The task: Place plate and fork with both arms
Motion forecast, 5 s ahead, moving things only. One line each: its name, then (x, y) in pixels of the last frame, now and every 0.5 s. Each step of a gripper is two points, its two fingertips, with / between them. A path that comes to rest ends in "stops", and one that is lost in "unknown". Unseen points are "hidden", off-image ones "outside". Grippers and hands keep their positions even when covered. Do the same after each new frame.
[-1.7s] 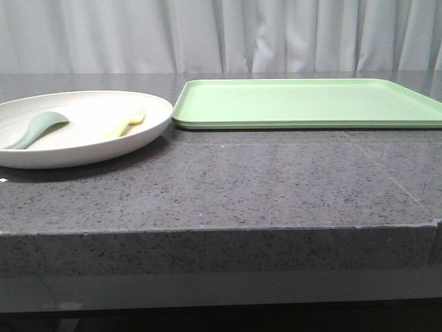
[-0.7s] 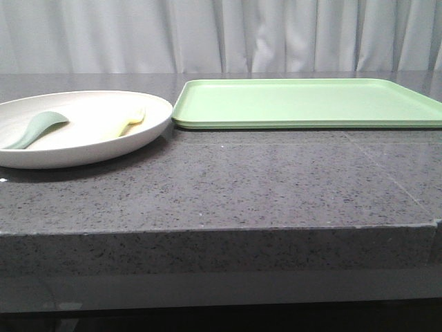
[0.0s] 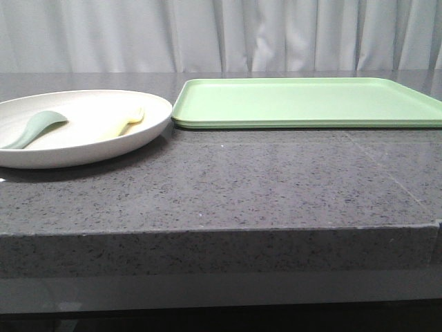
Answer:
white round plate: (73, 129) (73, 129) (73, 129) (73, 129) (73, 129) (73, 129) (72, 128) (70, 127) (73, 123) (89, 77) (218, 47)
yellow plastic fork: (122, 125) (122, 125) (122, 125) (122, 125) (122, 125) (122, 125) (120, 125) (119, 124) (122, 123) (139, 77) (258, 44)
grey-green plastic spoon: (35, 131) (35, 131) (35, 131) (35, 131) (35, 131) (35, 131) (33, 130) (32, 129) (35, 124) (59, 80) (186, 54)
robot's left gripper: outside outside outside outside outside outside outside outside outside outside/(2, 69) (133, 49)/(134, 48)

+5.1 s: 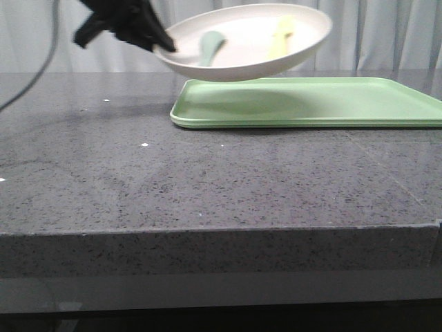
white round plate: (242, 43) (267, 54) (292, 65) (295, 77) (293, 89) (293, 93) stops
yellow plastic fork: (280, 40) (302, 55) (324, 69) (327, 80) (325, 91) (324, 95) stops
grey-green plastic spoon: (210, 50) (233, 61) (257, 71) (261, 81) (260, 90) (260, 94) stops
robot's left gripper: (160, 50)/(162, 49) (217, 60)/(219, 59) (220, 69)/(221, 68) (216, 70)/(225, 64) (202, 31)/(212, 26) outside (44, 8)/(44, 8) outside outside outside outside
robot's right gripper: outside outside outside outside outside outside outside outside outside outside (326, 17)/(369, 26)

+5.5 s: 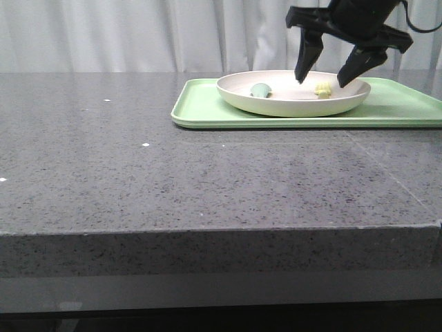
yellow plastic fork: (324, 95) (322, 93) (320, 92) (355, 64) (397, 30) (396, 89) (389, 99) (385, 104) stops
robot's right gripper: (307, 72)/(340, 79) (303, 86)/(334, 93) (312, 90)/(324, 93) (317, 79)/(323, 80) (396, 30)/(403, 31) (392, 87)/(400, 88) (389, 65)/(414, 69) outside outside outside outside

